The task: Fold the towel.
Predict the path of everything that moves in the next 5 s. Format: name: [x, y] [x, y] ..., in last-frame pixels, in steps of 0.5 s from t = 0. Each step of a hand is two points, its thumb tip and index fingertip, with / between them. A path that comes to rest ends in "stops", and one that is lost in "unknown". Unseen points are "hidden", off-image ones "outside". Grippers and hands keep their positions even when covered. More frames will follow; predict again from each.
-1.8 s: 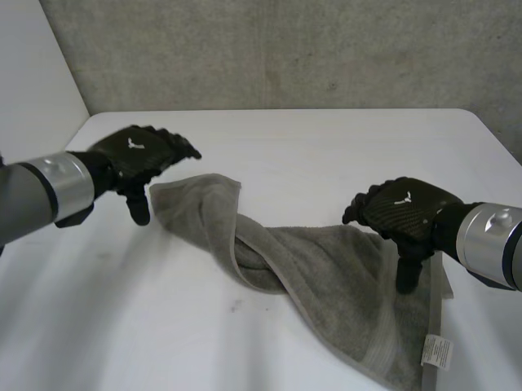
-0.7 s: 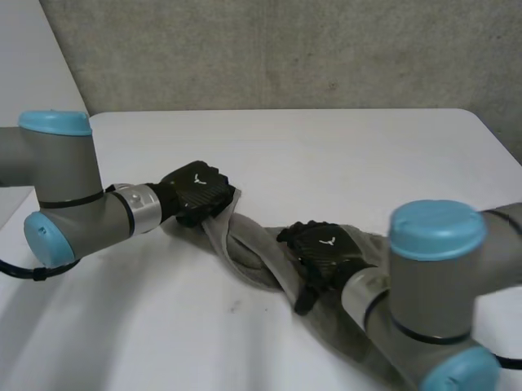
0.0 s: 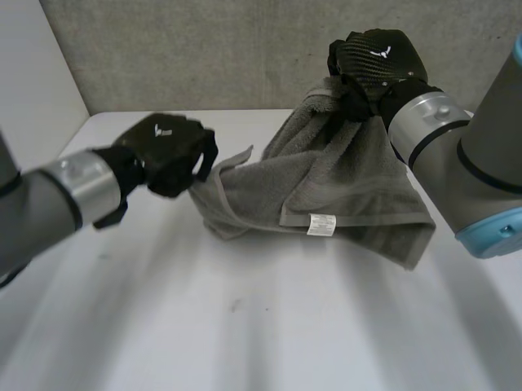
gray towel: [326, 181] [303, 254] [306, 240] [305, 227] [290, 225] [274, 222] [263, 222] [263, 224] [263, 222] [270, 212] [278, 203]
left black-gloved robot hand: [189, 184]/[201, 178] [224, 273]/[245, 242] [248, 225]/[264, 199] [261, 192]/[273, 171] [231, 218]/[244, 196] [201, 244]/[216, 222] [176, 262]/[191, 240] [189, 274]/[210, 234] [197, 250]/[209, 229] [184, 239]/[196, 219] [172, 228]/[183, 209]
right black-gloved robot hand: [347, 110]/[334, 75] [336, 195]/[321, 165] [353, 182]/[333, 150] [366, 176]/[341, 144] [358, 201]/[334, 171] [351, 227]/[327, 197] [347, 250]/[322, 222] [344, 254]/[320, 227] [349, 248]/[325, 222] [358, 247]/[328, 215] [367, 246]/[332, 209]

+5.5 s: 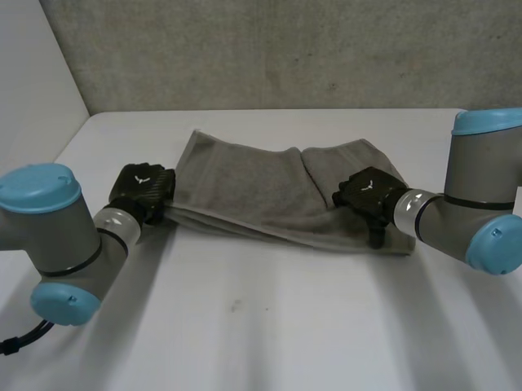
gray towel: [285, 194] [281, 196] [277, 191] [276, 199] [260, 208] [216, 183] [173, 158] [146, 153] [143, 179] [211, 181] [267, 239]
left black-gloved robot hand: [160, 217]/[170, 200] [140, 213]/[151, 194] [133, 213]/[144, 194] [129, 238]/[143, 218] [113, 239]/[130, 218] [90, 155]/[105, 136] [67, 71]/[80, 53] [54, 30]/[70, 9] [55, 53]/[82, 20] [94, 103]/[114, 73] [156, 215]/[173, 195]
right black-gloved robot hand: [376, 245]/[336, 203] [388, 261]/[366, 216] [401, 241]/[389, 209] [423, 231]/[407, 210] [424, 250]/[396, 223] [371, 236]/[346, 200] [319, 223]/[297, 177] [263, 235]/[243, 183] [202, 286]/[184, 232] [338, 163]/[318, 120] [375, 271]/[343, 227]

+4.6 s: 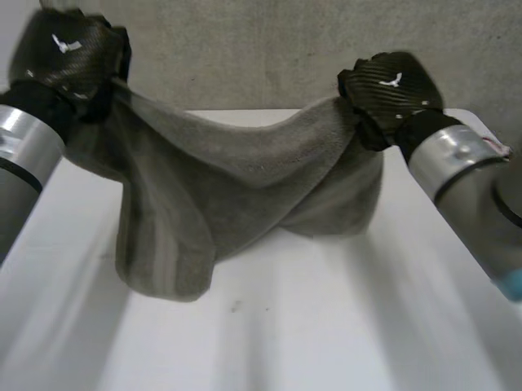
gray towel: [224, 181] [277, 254] [281, 256] [281, 249] [267, 154] [274, 148] [280, 206] [283, 230] [290, 244] [312, 224] [334, 204]
left black-gloved robot hand: [102, 112]/[121, 83] [170, 241]/[186, 223] [163, 264]/[183, 239] [162, 255]/[179, 233] [145, 116]/[160, 94] [146, 152]/[160, 129] [148, 258]/[165, 232] [127, 275]/[145, 250] [120, 284]/[139, 259] [169, 259]/[188, 229] [218, 233]/[238, 200]
right black-gloved robot hand: [365, 138]/[345, 98] [378, 305]/[343, 259] [395, 268]/[357, 227] [398, 242]/[374, 214] [419, 86]/[406, 59] [414, 145]/[398, 117] [417, 257]/[392, 227] [432, 281]/[403, 253] [443, 285]/[412, 258] [435, 213]/[412, 186] [427, 140]/[413, 114]

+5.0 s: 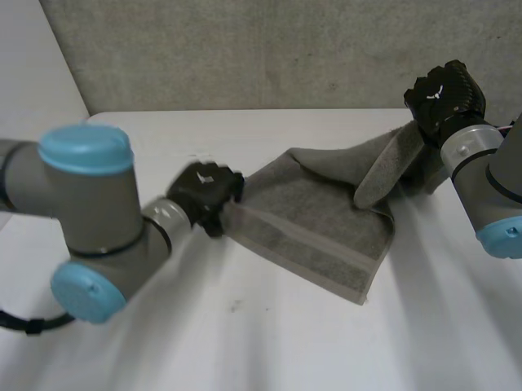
gray towel: [334, 204] [345, 183] [350, 178] [344, 179] [294, 243] [285, 117] [261, 140] [253, 202] [267, 210] [276, 214] [282, 215]
left black-gloved robot hand: [218, 233]/[238, 200] [299, 217]/[309, 179] [332, 219]/[335, 186] [290, 185]/[294, 163] [195, 254]/[217, 229] [162, 61]/[180, 49] [189, 171]/[205, 152] [197, 265]/[228, 227] [170, 268]/[194, 231] [150, 268]/[166, 243] [104, 254]/[119, 237]
right black-gloved robot hand: [427, 140]/[413, 114] [418, 88]/[398, 53] [416, 80]/[395, 42] [423, 93]/[402, 54] [395, 223]/[367, 192] [414, 54]/[397, 45] [378, 161]/[359, 132] [421, 243]/[400, 212] [439, 250]/[418, 217] [449, 255]/[428, 220] [458, 267]/[433, 234]

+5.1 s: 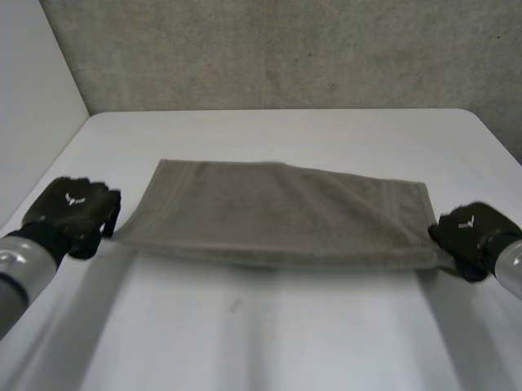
gray towel: [283, 216] [273, 261] [273, 261] [273, 261] [276, 258] [286, 242] [291, 226] [298, 222] [301, 224] [311, 224] [320, 225]
left black-gloved robot hand: [93, 251]/[108, 235] [101, 237]/[119, 220] [113, 280]/[136, 255] [124, 323]/[153, 290] [134, 343]/[165, 307] [144, 267]/[164, 245] [175, 188]/[190, 170] [184, 182]/[202, 155] [178, 189]/[211, 128] [177, 227]/[208, 159] [175, 257]/[204, 182]
right black-gloved robot hand: [461, 270]/[435, 237] [463, 261]/[434, 235] [458, 259]/[431, 231] [453, 258]/[428, 227] [449, 256]/[425, 223] [448, 246]/[426, 214] [445, 223]/[429, 187] [447, 224]/[434, 173] [476, 220]/[463, 161] [481, 243]/[468, 202] [462, 251]/[449, 224]

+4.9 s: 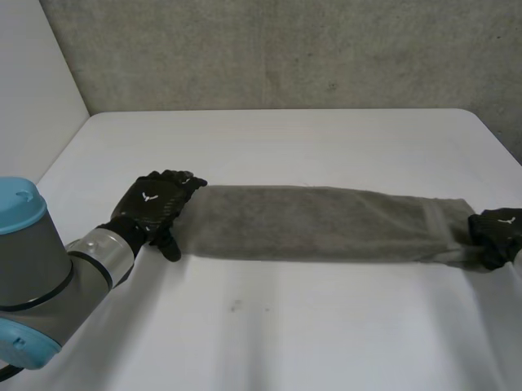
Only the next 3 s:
gray towel: [318, 225] [330, 227] [316, 233] [297, 237] [286, 238] [276, 239] [273, 243]
left black-gloved robot hand: [175, 257]/[205, 183] [171, 253]/[201, 179] [169, 243]/[198, 167] [170, 236]/[195, 161] [172, 235]/[192, 160] [175, 233]/[189, 159] [226, 213]/[239, 136]
right black-gloved robot hand: [484, 262]/[472, 235] [374, 208]/[355, 180] [285, 214]/[261, 182] [251, 242]/[227, 208] [246, 257]/[222, 225] [241, 273]/[218, 243] [308, 236]/[286, 170]

